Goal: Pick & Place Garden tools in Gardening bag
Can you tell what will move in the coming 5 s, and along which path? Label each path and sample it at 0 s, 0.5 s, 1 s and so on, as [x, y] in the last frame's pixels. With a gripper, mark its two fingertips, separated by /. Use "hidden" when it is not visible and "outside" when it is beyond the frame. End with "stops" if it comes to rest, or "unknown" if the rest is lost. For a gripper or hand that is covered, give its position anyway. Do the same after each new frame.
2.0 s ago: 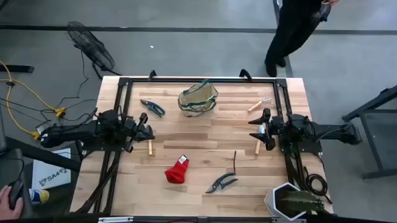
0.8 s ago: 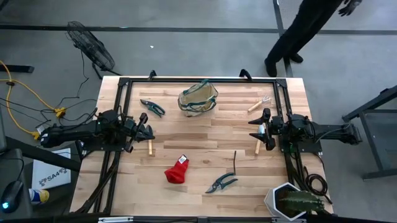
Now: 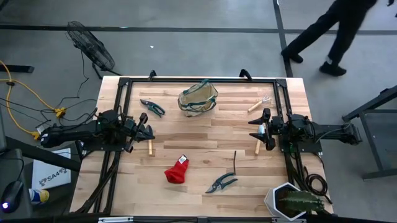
robot's right gripper: [249, 134]/[248, 123] [248, 131]/[248, 121] [248, 131]/[248, 121] [249, 123]/[249, 118] [248, 125]/[247, 123] [244, 127]/[244, 122] [236, 133]/[240, 133] [235, 142]/[243, 143] [235, 152]/[244, 154] [233, 152]/[243, 154] [235, 149]/[244, 151]

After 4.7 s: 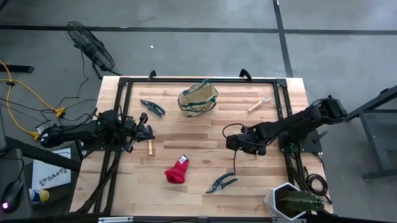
pruning shears with strap: [222, 183] [222, 183] [222, 183] [222, 183] [222, 183] [222, 183] [222, 183] [222, 183] [221, 179] [220, 174] [221, 162]
robot's right gripper: [234, 150]/[244, 152] [235, 151]/[244, 153] [232, 152]/[241, 153] [231, 154]/[241, 154] [233, 153]/[241, 153] [236, 153]/[240, 154] [237, 154]/[240, 154] [238, 154]/[239, 154] [237, 154]/[238, 154] [232, 148]/[232, 148] [226, 131]/[227, 131]

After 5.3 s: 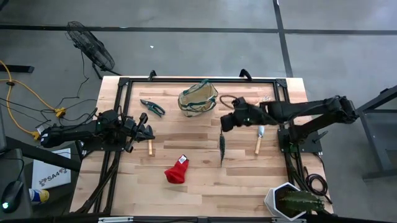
pruning shears with strap: [222, 147] [219, 113] [223, 110] [229, 90] [226, 90] [227, 83] [227, 75] [225, 71] [219, 73] [216, 81] [215, 85]
robot's right gripper: [222, 118]/[222, 118] [220, 100]/[220, 100] [224, 89]/[224, 89] [231, 75]/[231, 75] [233, 60]/[233, 60] [230, 60]/[230, 60] [228, 57]/[228, 56] [224, 54]/[224, 54] [221, 54]/[221, 54] [218, 59]/[218, 59] [216, 58]/[216, 58]

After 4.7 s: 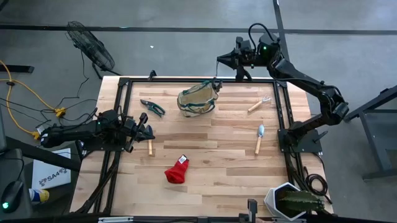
robot's right gripper: [218, 59]/[218, 59] [215, 59]/[215, 59] [214, 55]/[214, 55] [212, 56]/[212, 56] [212, 58]/[212, 58] [213, 57]/[213, 57] [216, 56]/[216, 56] [214, 63]/[214, 63] [213, 63]/[213, 63] [213, 66]/[213, 66] [216, 59]/[216, 59]

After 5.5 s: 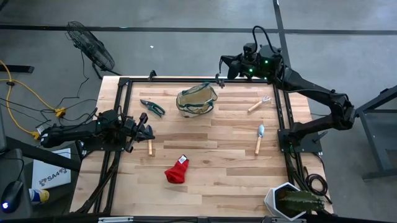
pruning shears with strap: [220, 82] [215, 86] [214, 89] [216, 91] [216, 92] [216, 92] [216, 92] [215, 91] [214, 92] [212, 94] [211, 93]
robot's right gripper: [222, 58]/[222, 57] [221, 60]/[221, 60] [219, 63]/[219, 62] [219, 64]/[219, 64] [220, 64]/[220, 64] [219, 65]/[219, 65] [221, 60]/[222, 60] [218, 62]/[218, 62] [217, 63]/[217, 63] [212, 68]/[212, 68] [210, 63]/[210, 63]

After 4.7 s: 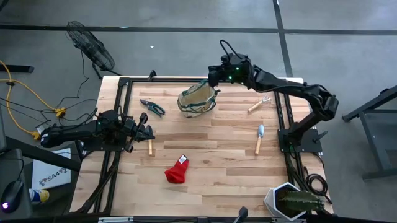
robot's left gripper: [155, 139]/[155, 139] [155, 139]/[155, 139] [155, 139]/[155, 139] [155, 139]/[155, 139] [155, 139]/[155, 139] [155, 139]/[155, 139] [157, 131]/[157, 131] [157, 130]/[157, 130] [157, 118]/[157, 118] [158, 113]/[159, 116] [160, 115]/[164, 120]
robot's right gripper: [209, 68]/[209, 68] [211, 61]/[211, 61] [213, 59]/[213, 59] [211, 61]/[211, 61] [209, 62]/[211, 62] [205, 65]/[211, 63] [206, 72]/[209, 69] [203, 88]/[206, 84] [201, 93]/[205, 88] stops

